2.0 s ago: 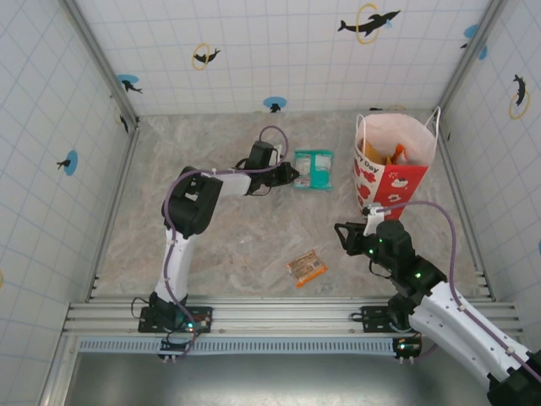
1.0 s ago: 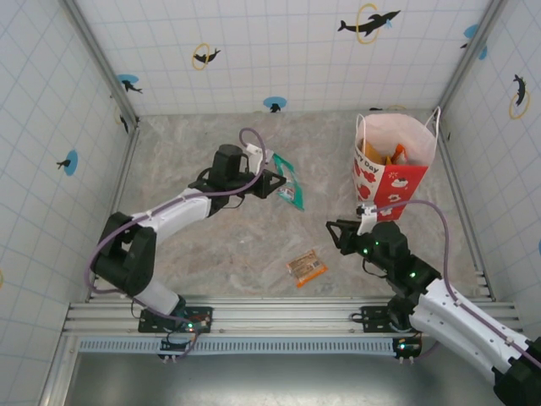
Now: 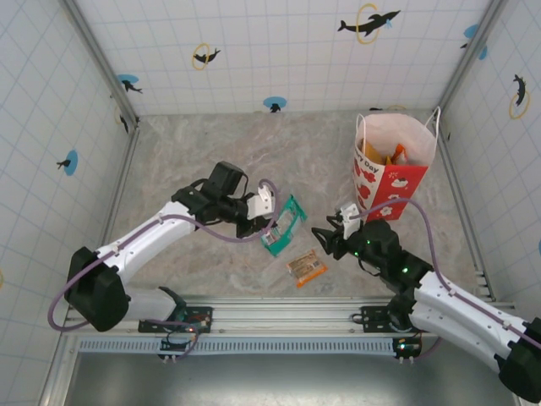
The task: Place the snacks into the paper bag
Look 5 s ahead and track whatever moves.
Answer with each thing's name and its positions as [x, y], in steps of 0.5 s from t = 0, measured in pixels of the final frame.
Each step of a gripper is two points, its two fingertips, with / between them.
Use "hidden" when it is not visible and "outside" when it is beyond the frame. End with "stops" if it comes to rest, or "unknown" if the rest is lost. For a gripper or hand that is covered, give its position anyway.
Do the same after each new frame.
teal snack packet: [283, 225] [286, 240] [290, 251] [295, 245] [307, 223] [328, 164] [372, 107] [394, 102] [393, 126] [392, 137] [393, 153]
robot's left gripper: [275, 225]/[275, 225] [278, 242]/[278, 242] [277, 243]/[277, 243] [280, 235]/[280, 235] [271, 198]/[280, 225] [247, 181]/[275, 195] [248, 182]/[276, 194] [251, 180]/[279, 192] stops
robot's right gripper: [313, 229]/[326, 219] [304, 240]/[316, 220] [297, 258]/[303, 236] [300, 244]/[301, 239] [313, 227]/[315, 223] [337, 170]/[341, 167] [371, 109]/[377, 107] [413, 108]/[418, 108] [400, 126]/[404, 128] [395, 130]/[399, 131] [410, 126]/[422, 130]

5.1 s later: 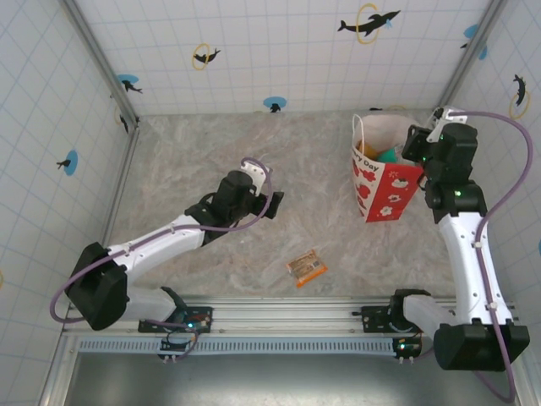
small orange snack packet: [307, 267] [307, 267] [307, 267] [307, 267] [307, 266] [306, 261] [305, 256] [307, 231] [310, 214] [317, 216] [319, 215]
robot's left gripper: [255, 181]/[282, 194] [270, 202]/[291, 212] [274, 232]/[290, 236] [281, 249]/[293, 252] [286, 262]/[294, 265] [292, 268]/[292, 268] [293, 258]/[293, 258] [294, 236]/[294, 236] [298, 221]/[298, 221] [302, 223]/[303, 224] [302, 223]/[302, 223]
robot's right gripper: [410, 128]/[423, 131] [373, 161]/[385, 162] [350, 210]/[359, 212] [342, 226]/[351, 228] [340, 230]/[348, 232] [339, 231]/[348, 232] [341, 224]/[349, 225] [339, 220]/[347, 220] [329, 219]/[336, 218] [326, 215]/[331, 216] [325, 216]/[325, 217]

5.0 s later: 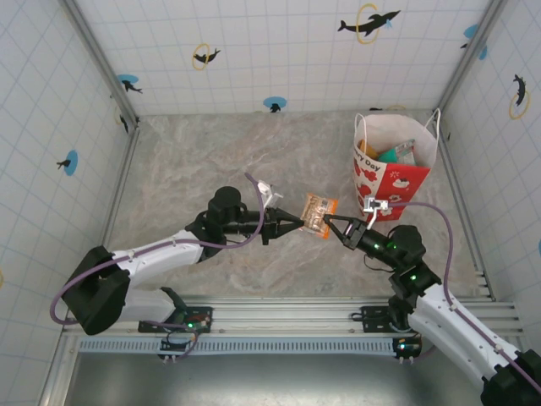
small orange snack packet: [319, 215] [324, 210] [334, 185] [365, 134] [416, 113] [373, 151] [372, 151] [372, 151] hidden hidden hidden
robot's left gripper: [302, 223]/[302, 223] [296, 215]/[303, 227] [281, 204]/[299, 218] [274, 201]/[294, 213] [273, 198]/[294, 209] [275, 195]/[296, 206] [271, 193]/[292, 202] stops
robot's right gripper: [325, 216]/[325, 217] [328, 214]/[328, 214] [340, 189]/[340, 189] [364, 137]/[364, 137] [416, 115]/[416, 115] [399, 126]/[409, 130] [381, 139]/[393, 139] [364, 163]/[381, 158] [355, 164]/[373, 157] [358, 146]/[377, 139] [352, 154]/[368, 148]

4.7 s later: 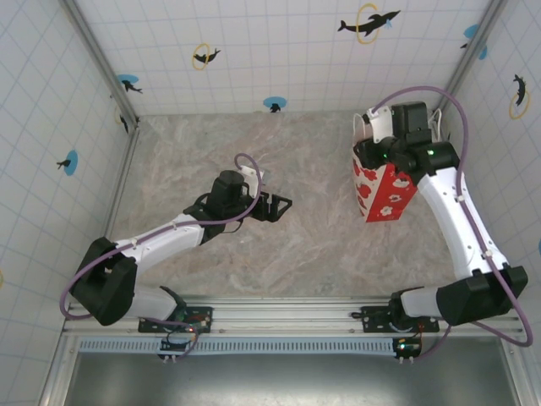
red and white paper bag: [392, 167] [391, 167] [388, 167] [342, 180] [327, 182] [311, 184] [311, 184] [311, 184] [309, 184] [305, 184] [303, 184]
robot's left gripper: [269, 196]/[290, 203] [268, 196]/[289, 202] [264, 194]/[285, 200] [245, 188]/[267, 190] [224, 193]/[246, 190] [229, 195]/[250, 191] [239, 197]/[259, 192] [246, 192]/[265, 186] [249, 187]/[268, 181] [252, 184]/[270, 178] [247, 186]/[267, 179]
robot's right gripper: [355, 150]/[373, 143] [355, 153]/[365, 150] [352, 154]/[352, 154] [307, 168]/[307, 168] [264, 175]/[271, 172] [267, 164]/[282, 157] [338, 163]/[352, 162] [365, 178]/[375, 181] [347, 187]/[356, 189] [326, 204]/[334, 206] [341, 198]/[352, 200]

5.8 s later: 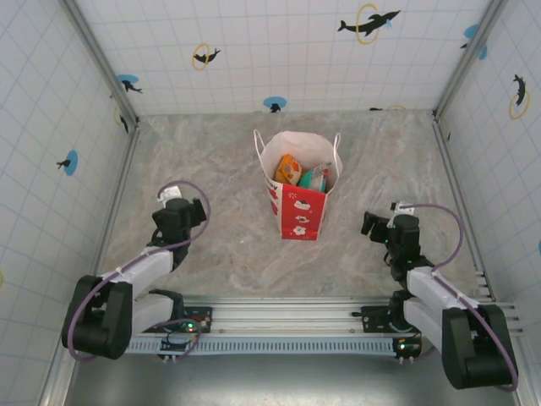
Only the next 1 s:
robot's left gripper: [166, 209]/[194, 200] [152, 225]/[180, 215] [149, 216]/[177, 206]
robot's right gripper: [366, 212]/[394, 219] [371, 211]/[400, 216] [377, 205]/[406, 210]

